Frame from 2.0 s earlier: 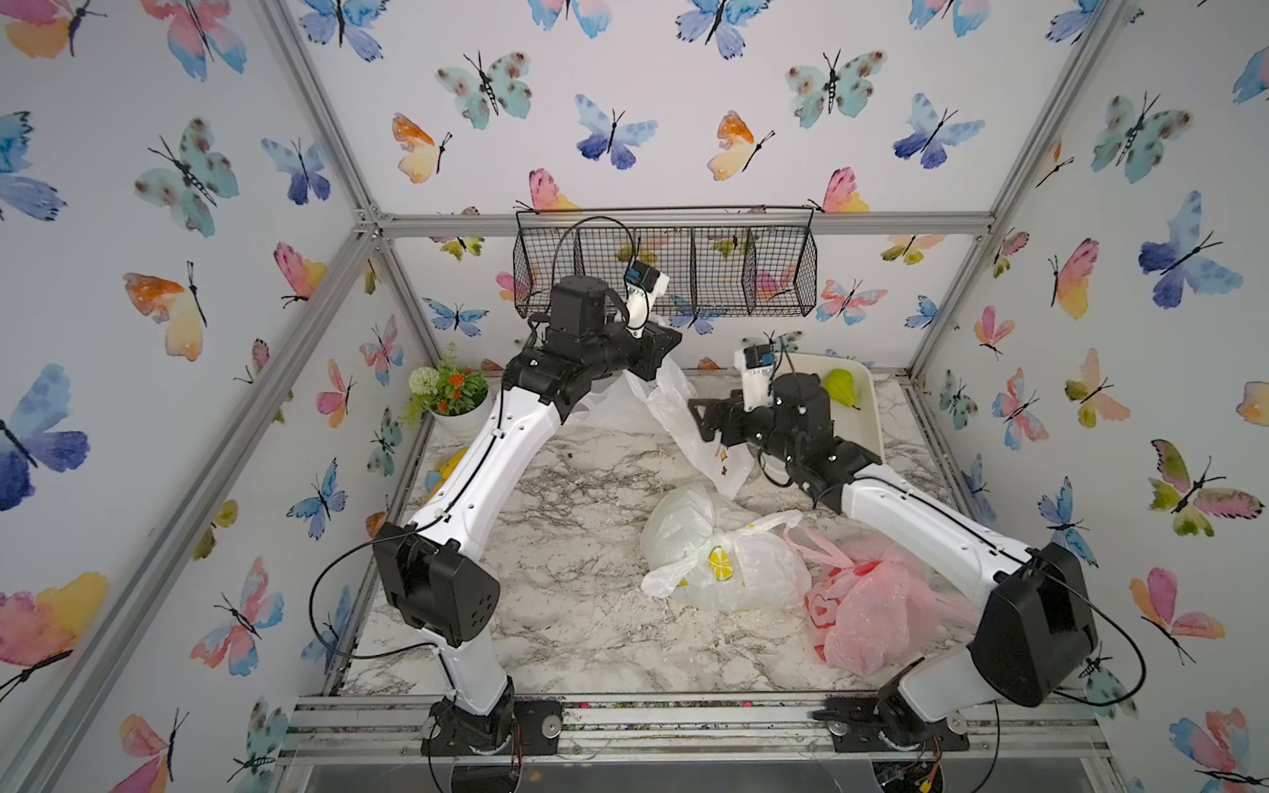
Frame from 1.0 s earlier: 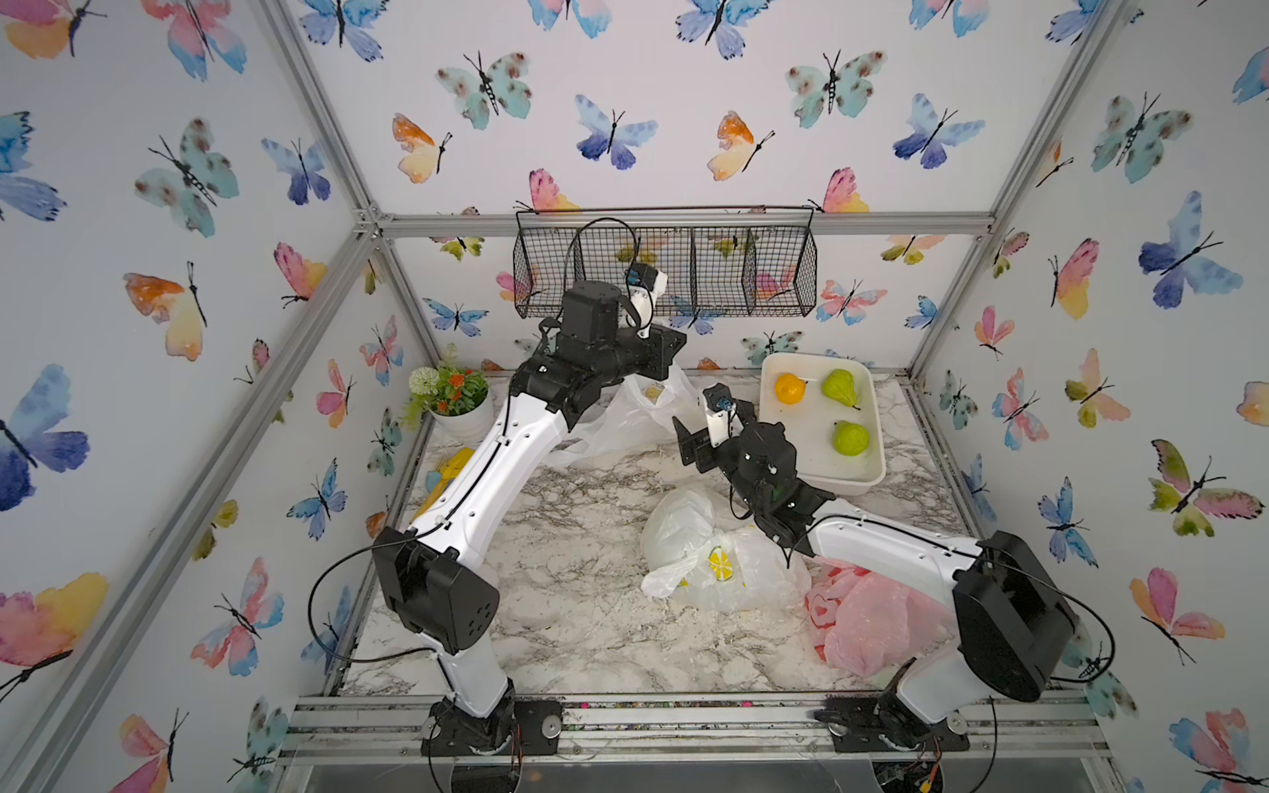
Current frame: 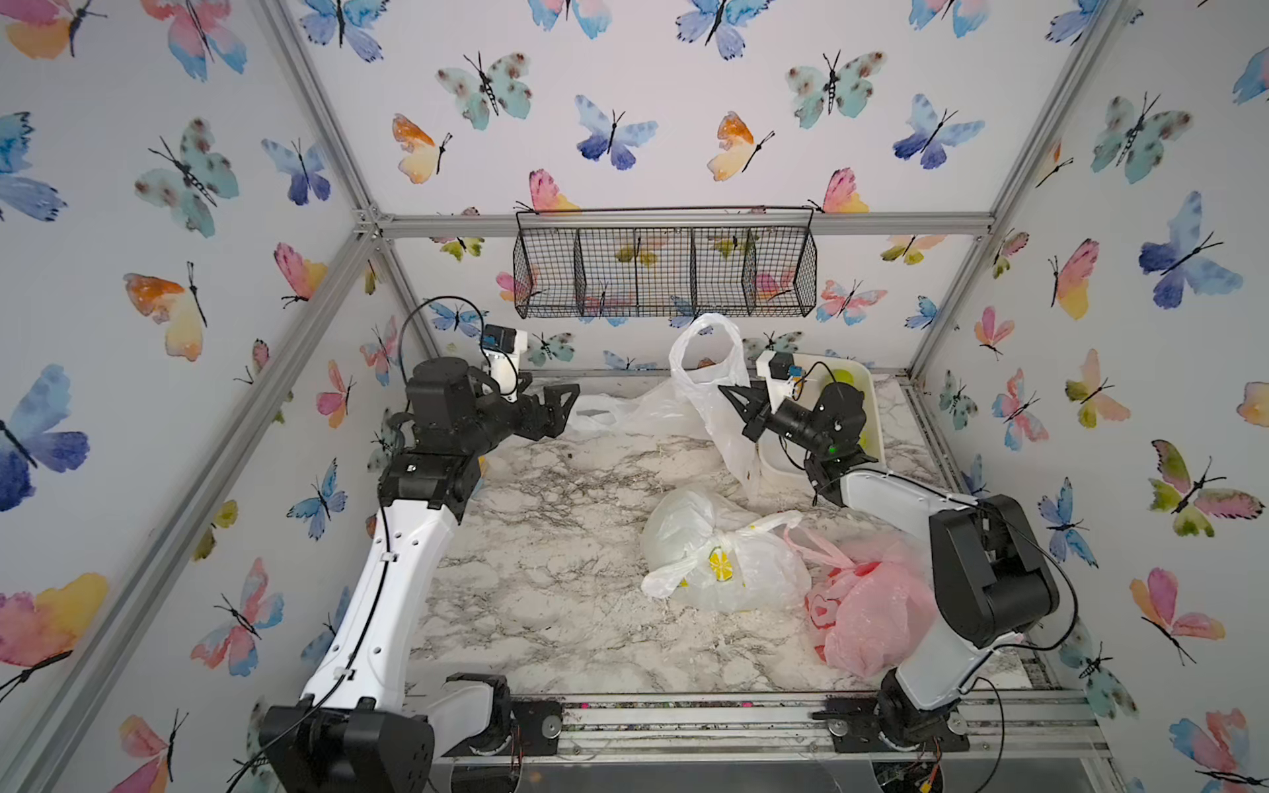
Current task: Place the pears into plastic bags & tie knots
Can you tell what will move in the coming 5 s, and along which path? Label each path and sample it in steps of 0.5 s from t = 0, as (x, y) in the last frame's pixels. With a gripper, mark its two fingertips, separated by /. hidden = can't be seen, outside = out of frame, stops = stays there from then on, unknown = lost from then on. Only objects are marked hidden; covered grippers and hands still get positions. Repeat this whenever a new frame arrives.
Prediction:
white plastic bag with printed logo: (684, 402) (684, 414) (681, 403) (649, 381) (661, 409) (673, 419) (682, 422) (694, 429) (698, 437) stops
green pear: hidden hidden hidden (848, 439) (846, 439) (842, 432) (818, 416) (736, 408) (702, 442) (704, 459) (704, 458)
robot's left gripper: (531, 377)/(576, 387) (542, 409)/(583, 423) (597, 417)/(610, 425) (545, 310)/(547, 310) (629, 346)/(630, 346) (635, 345)/(637, 345) (649, 346)/(651, 346) (670, 343)/(672, 343) (691, 408)/(692, 407) (680, 383)/(681, 383) (684, 390)/(685, 390)
robot's right gripper: (717, 386)/(717, 386) (716, 399)/(716, 398) (728, 385)/(728, 384) (803, 362)/(822, 369) (833, 414)/(864, 426) (833, 415)/(861, 425) (818, 390)/(844, 399) (697, 435)/(717, 433) (685, 423)/(715, 429) (808, 376)/(838, 393) (780, 370)/(805, 389)

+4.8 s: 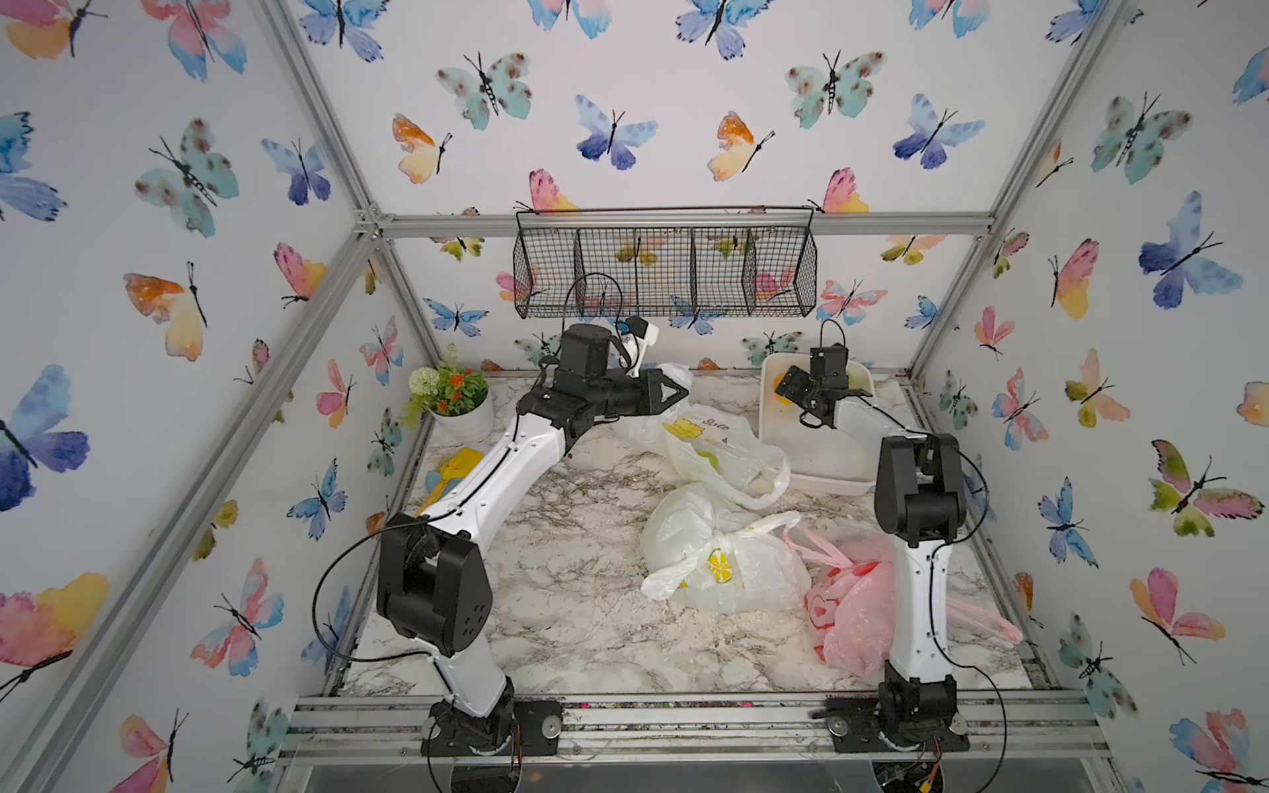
orange-yellow pear: (787, 391) (760, 410) (733, 429) (706, 448) hidden hidden hidden hidden hidden hidden (668, 448)
robot's right gripper: (786, 374)/(814, 392) (780, 376)/(799, 391) (759, 397)/(779, 406) (689, 444)/(708, 453) (692, 418)/(720, 432) (809, 392)/(843, 411) (823, 370)/(860, 382) (830, 390)/(850, 397) (779, 393)/(794, 396) (752, 417)/(777, 422) (814, 370)/(850, 386)

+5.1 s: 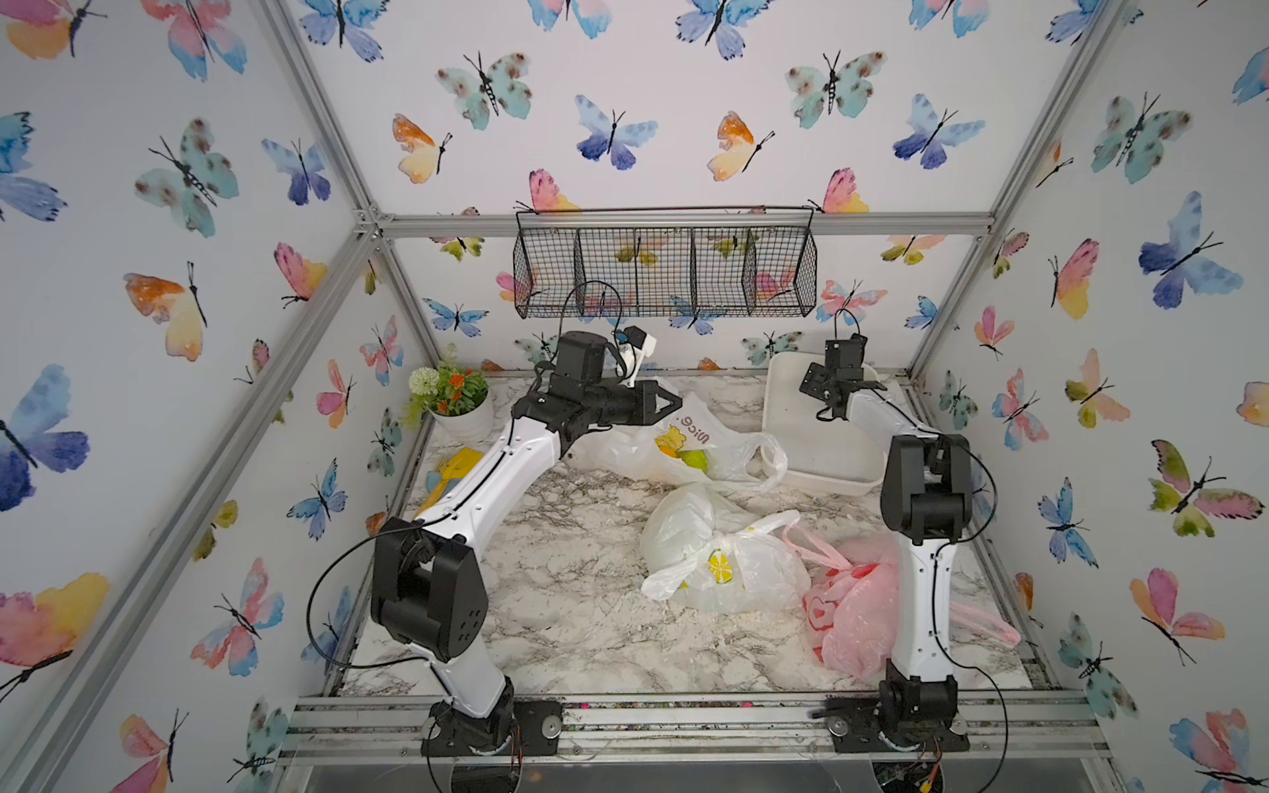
white plastic bag with printed logo: (676, 440) (676, 442) (676, 442) (676, 438) (660, 436) (660, 438) (662, 436) (653, 423) (672, 431) stops
green pear: hidden hidden (847, 377) (801, 385) (686, 428) (676, 438) (674, 442) hidden hidden hidden hidden
robot's left gripper: (679, 402)/(681, 402) (679, 405)/(680, 405) (678, 406)/(680, 406) (680, 397)/(682, 397) (683, 392)/(684, 392) (678, 400)/(679, 400) (675, 403)/(677, 403) (576, 365)/(577, 364) (610, 378)/(611, 377) (619, 379)/(621, 379) (620, 373)/(623, 373)
robot's right gripper: (816, 371)/(853, 386) (837, 383)/(868, 397) (834, 386)/(847, 392) (786, 400)/(798, 403) (688, 447)/(698, 446) (711, 415)/(747, 415) (748, 449)/(782, 449) (721, 334)/(722, 334) (720, 343)/(725, 343) (736, 356)/(771, 340) (620, 452)/(651, 416)

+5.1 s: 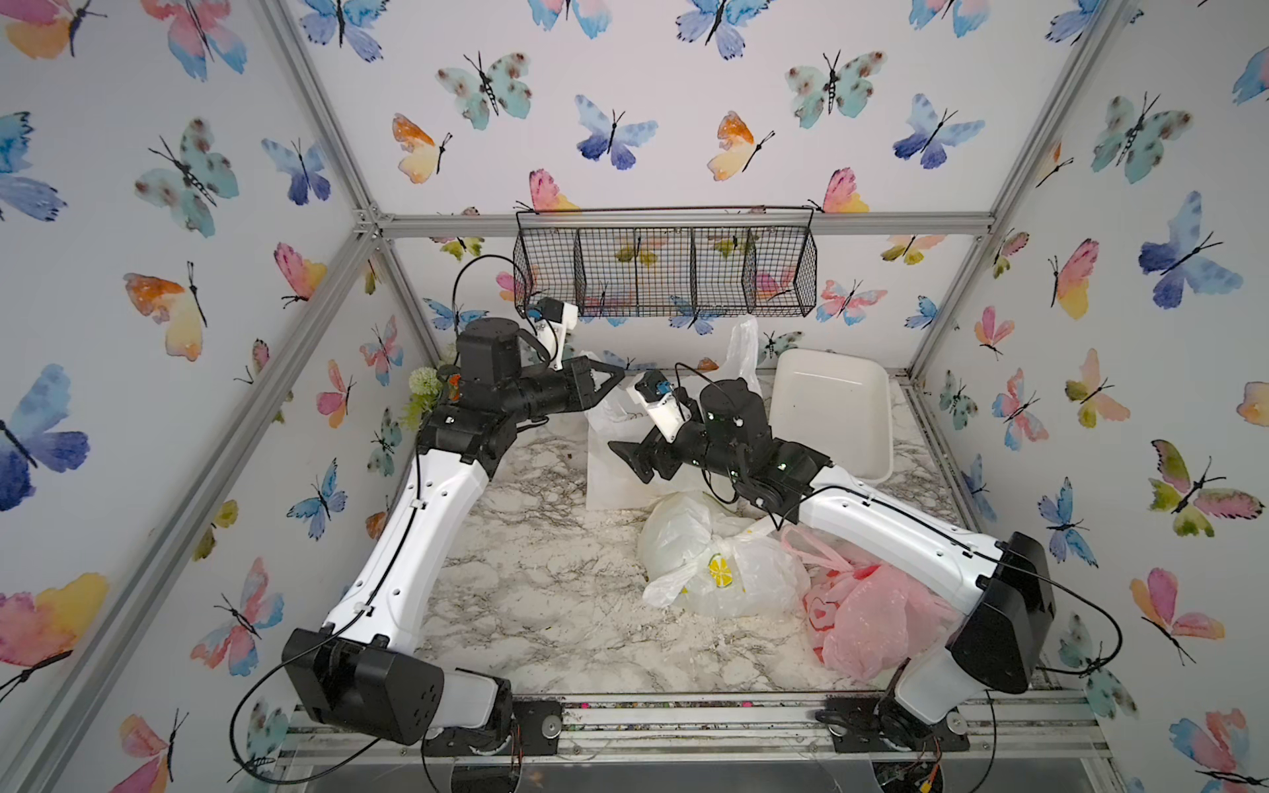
robot's left gripper: (621, 372)/(623, 372) (622, 375)/(623, 375) (600, 344)/(616, 345) (557, 359)/(582, 374) (613, 393)/(636, 412) (633, 397)/(634, 398) (634, 399)/(635, 400) (645, 408)/(646, 409) (653, 415)/(653, 416) (650, 413)/(651, 414) (637, 397)/(638, 397)
robot's right gripper: (609, 443)/(643, 403) (616, 408)/(636, 381) (615, 423)/(615, 423) (617, 424)/(617, 424) (614, 431)/(614, 431) (613, 434)/(617, 424) (743, 350)/(767, 335) (696, 368)/(713, 357) (674, 380)/(678, 370) (665, 395)/(665, 394) (690, 414)/(690, 414)

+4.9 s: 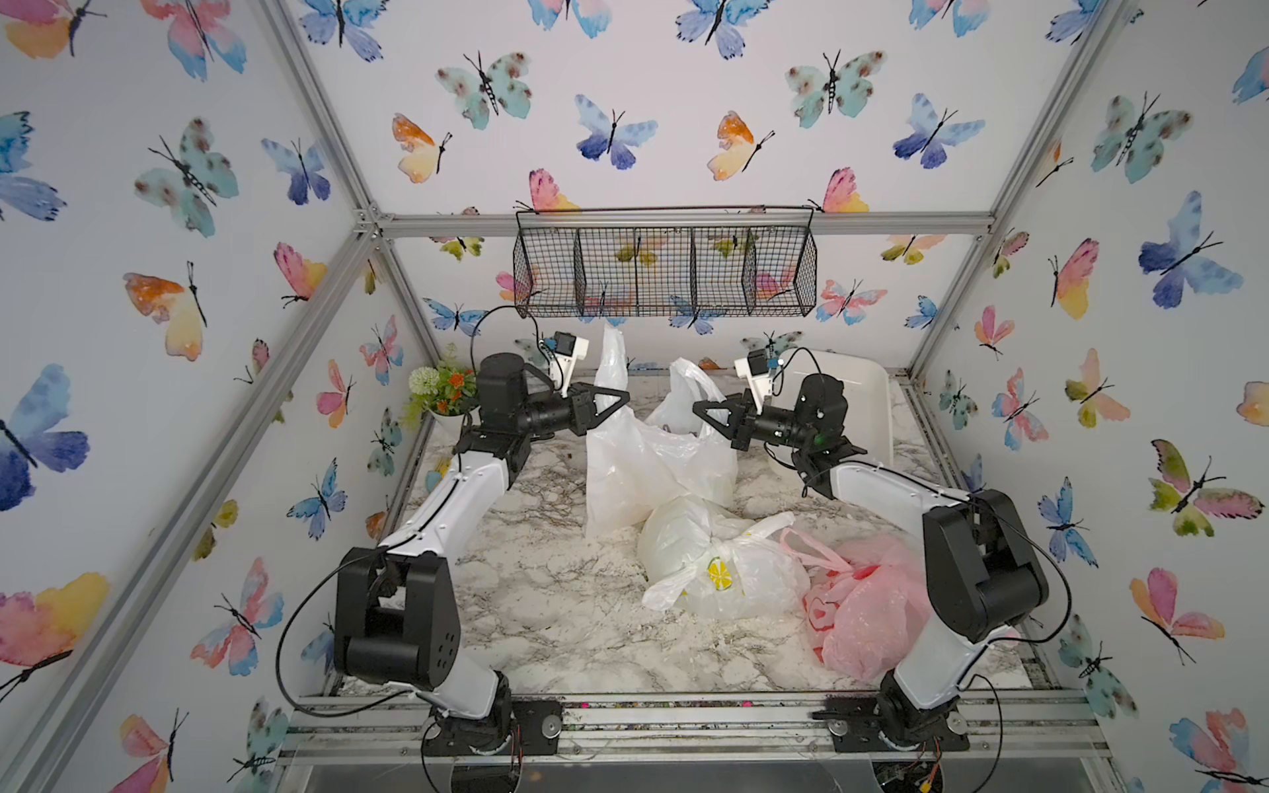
robot's left gripper: (627, 396)/(628, 396) (651, 417)/(652, 417) (641, 404)/(650, 418) (643, 400)/(651, 413) (645, 410)/(651, 426) (642, 400)/(650, 420) (631, 403)/(636, 430) (649, 402)/(653, 426) (642, 409)/(643, 410) stops
robot's right gripper: (692, 409)/(692, 409) (656, 426)/(656, 426) (655, 434)/(656, 434) (652, 439)/(652, 439) (646, 452)/(645, 452) (643, 459)/(643, 459) (643, 459)/(643, 459) (639, 458)/(639, 458) (652, 469)/(655, 451) (655, 437)/(671, 404) (650, 416)/(651, 413)

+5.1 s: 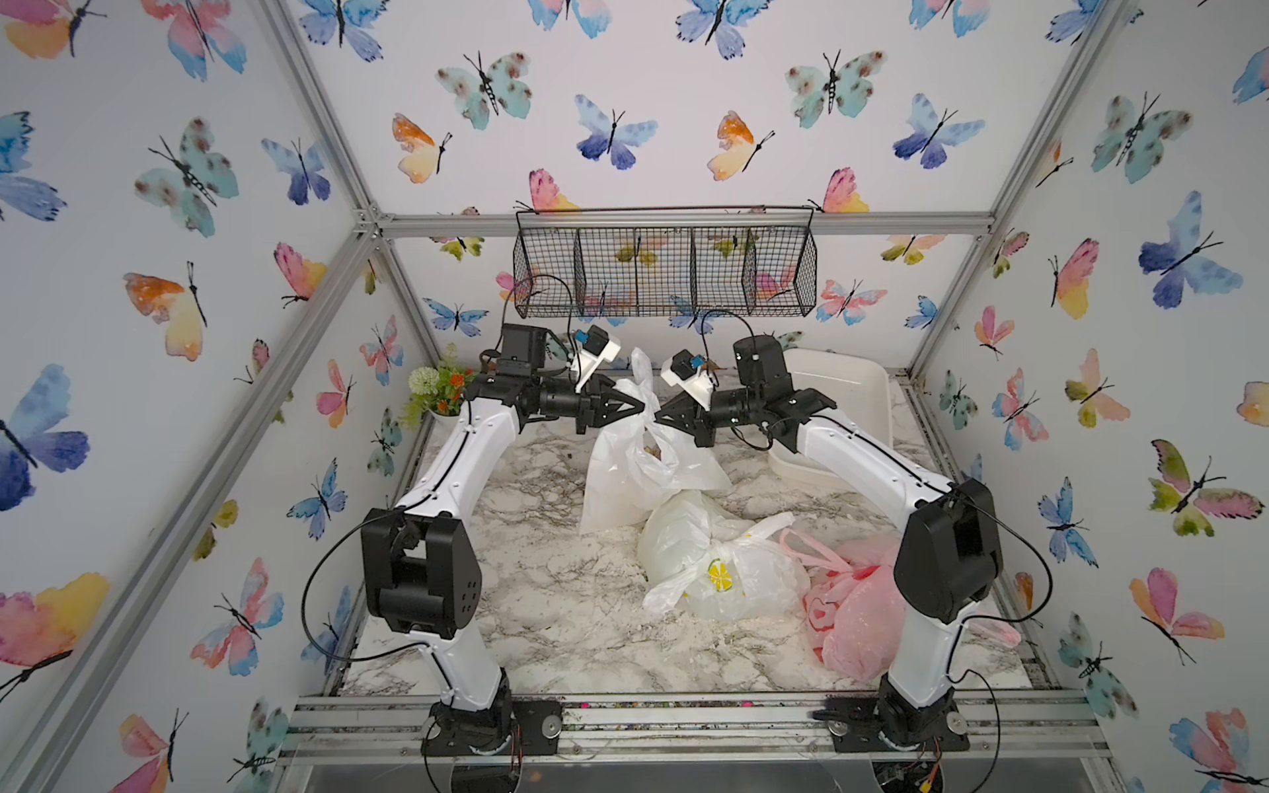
robot's left gripper: (642, 401)/(643, 405) (648, 395)/(654, 415) (655, 402)/(657, 407) (657, 408)/(657, 409) (659, 409)/(660, 411) (658, 413)/(659, 417) (655, 411)/(655, 413) (657, 409)/(657, 410) (655, 418)/(656, 423) (619, 420)/(625, 430) (618, 428)/(627, 446)
robot's right gripper: (650, 417)/(650, 417) (651, 423)/(651, 422) (651, 423)/(652, 420) (685, 373)/(694, 362) (650, 371)/(658, 367) (663, 379)/(663, 379) (677, 376)/(677, 376) (673, 426)/(673, 426) (645, 457)/(645, 457) (638, 447)/(638, 447) (636, 445)/(636, 445)

